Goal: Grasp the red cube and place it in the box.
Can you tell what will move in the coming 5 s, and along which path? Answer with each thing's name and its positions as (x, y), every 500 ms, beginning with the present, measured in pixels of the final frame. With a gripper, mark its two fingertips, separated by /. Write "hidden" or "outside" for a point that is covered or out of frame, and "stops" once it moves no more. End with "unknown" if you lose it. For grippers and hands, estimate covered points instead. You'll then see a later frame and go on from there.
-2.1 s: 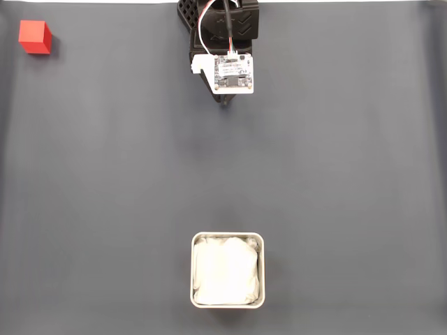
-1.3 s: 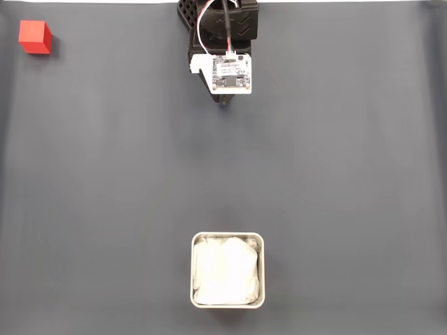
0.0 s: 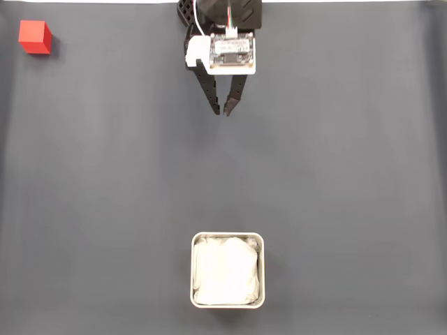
black robot gripper: (218, 114)/(227, 116) (223, 128)/(234, 129) (204, 129)/(215, 131) (182, 127)/(192, 131) (143, 115)/(151, 121) (116, 96)/(122, 103) (93, 77)/(97, 84) (78, 61)/(82, 69) (65, 44)/(68, 52) (54, 27)/(56, 36) (45, 13)/(47, 22)

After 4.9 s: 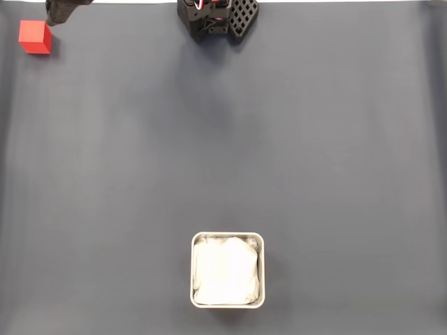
black robot gripper: (48, 15)/(50, 24) (34, 6)/(34, 15) (29, 0)/(30, 7) (27, 0)/(22, 14) (25, 0)/(16, 23) (29, 0)/(22, 27) (31, 1)/(21, 36) (34, 6)/(26, 43) (39, 11)/(33, 50) (42, 16)/(37, 56) (43, 21)/(39, 61)

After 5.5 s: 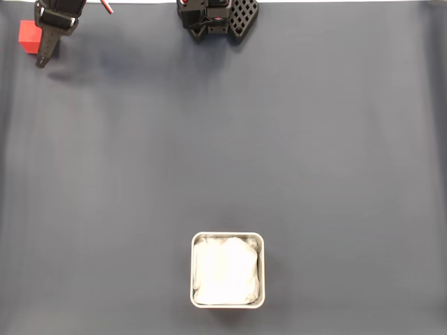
red cube: (35, 37) (35, 37) (35, 37) (35, 37) (35, 37) (35, 36) (33, 35) (29, 35) (22, 43) (19, 69) (19, 109)
black robot gripper: (43, 26)/(40, 66) (37, 28)/(31, 66) (34, 29)/(27, 64) (34, 29)/(27, 59) (34, 29)/(28, 54) (34, 29)/(27, 51) (32, 28)/(25, 50) (26, 28)/(21, 52) (19, 34)/(17, 61) (13, 60)/(16, 89) (8, 101)/(20, 130)

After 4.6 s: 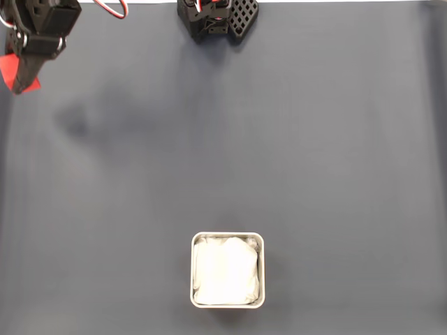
red cube: (19, 73) (19, 114) (25, 162) (27, 196) (59, 226) (115, 246) (155, 257) (191, 265) (215, 269) (219, 267) (223, 265)
black robot gripper: (12, 64)/(16, 93) (7, 107)/(20, 136) (8, 155)/(31, 185) (10, 188)/(39, 218) (39, 218)/(75, 248) (96, 245)/(136, 265) (136, 259)/(177, 273) (172, 270)/(214, 280) (195, 276)/(237, 282) (200, 275)/(240, 280) (205, 273)/(243, 278)

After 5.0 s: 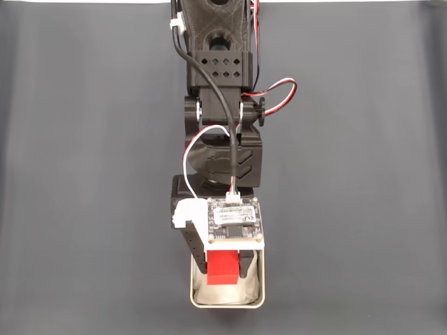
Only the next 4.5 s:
red cube: (223, 265) (227, 265) (223, 281) stops
black robot gripper: (205, 273)/(243, 278) (209, 272)/(247, 277) (209, 269)/(309, 253) (209, 269)/(307, 252) (209, 269)/(306, 251) (213, 227)/(270, 221) (221, 158)/(239, 157) (217, 118)/(226, 120) (217, 102)/(223, 104) (217, 102)/(222, 104)

